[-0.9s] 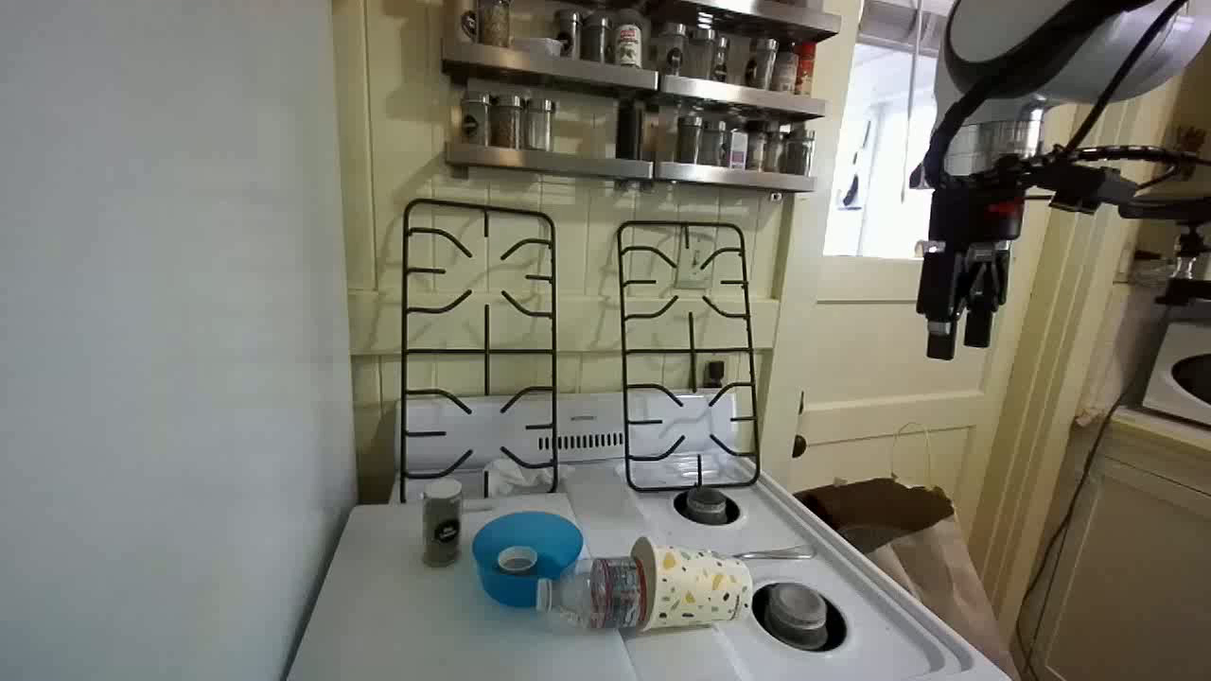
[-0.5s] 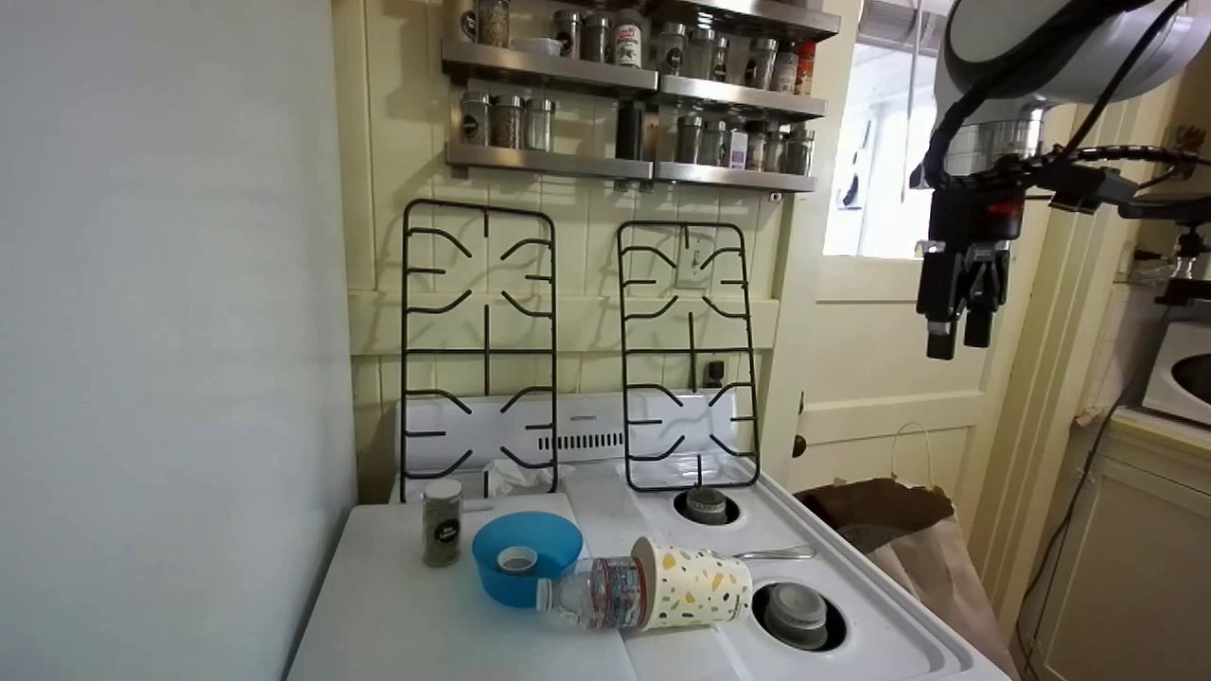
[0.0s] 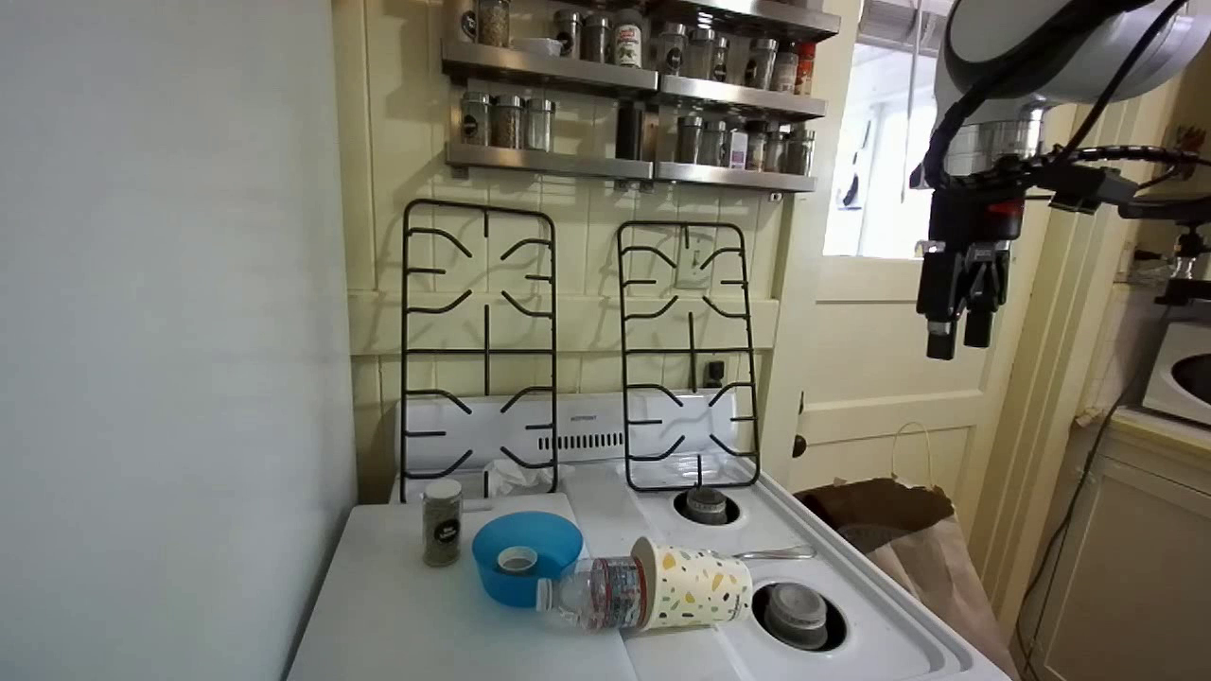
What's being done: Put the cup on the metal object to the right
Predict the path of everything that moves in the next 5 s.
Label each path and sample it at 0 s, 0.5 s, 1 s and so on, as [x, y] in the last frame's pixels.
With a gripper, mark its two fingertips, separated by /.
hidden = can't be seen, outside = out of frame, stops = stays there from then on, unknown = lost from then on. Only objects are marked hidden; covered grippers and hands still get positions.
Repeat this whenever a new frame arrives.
gripper: [976, 347]/[943, 360] [978, 348]/[939, 360] [939, 386]/[864, 395] [942, 429]/[849, 434] [929, 444]/[831, 438] [892, 526]/[802, 500] [882, 531]/[798, 501] [816, 572]/[757, 526] [776, 603]/[728, 550] [770, 624]/[725, 569] [752, 618]/[714, 564]

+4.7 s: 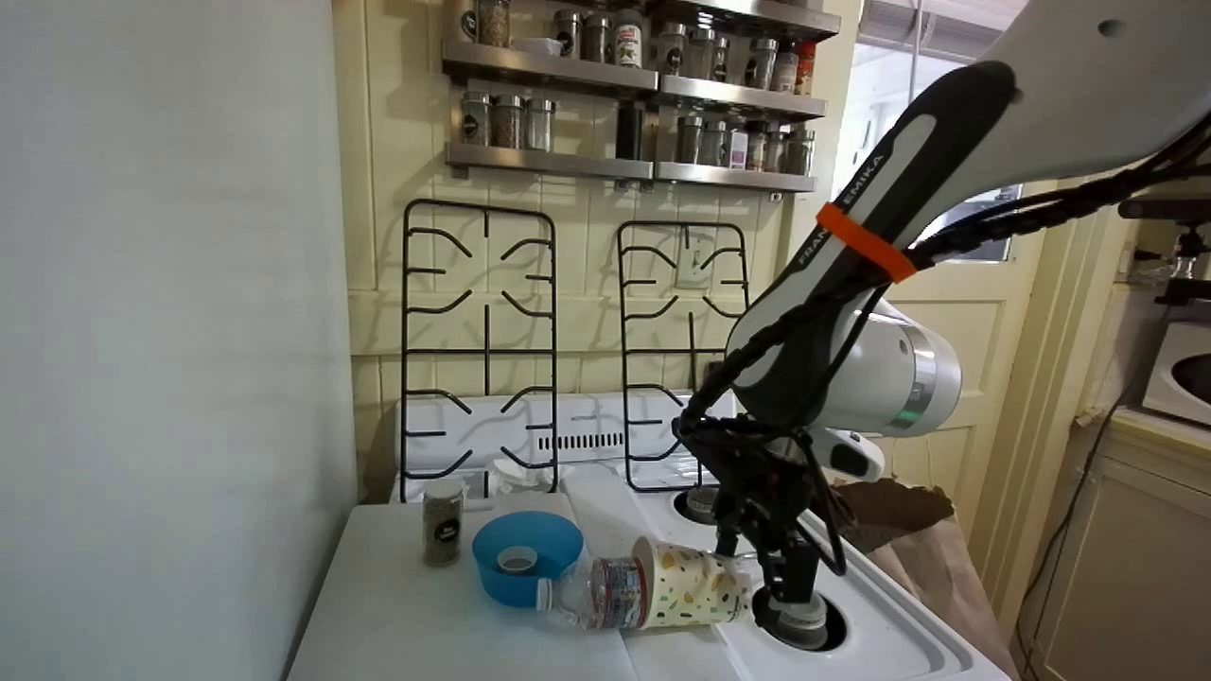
speckled paper cup: [691, 586] [692, 580] [689, 571] [678, 545] [718, 532] [753, 506] [776, 512] [800, 519] [819, 530] [823, 551] [810, 582]
clear plastic water bottle: [636, 592] [639, 589] [637, 587] [607, 591] [608, 603] stops
gripper: [763, 623]/[721, 568] [745, 618]/[709, 566] [745, 604]/[718, 566] [734, 545]/[697, 512] [773, 535]/[732, 506] [808, 502]/[769, 474] [845, 471]/[805, 445] [859, 471]/[817, 448] [868, 504]/[824, 482] [868, 514]/[821, 495] [851, 536]/[798, 517]

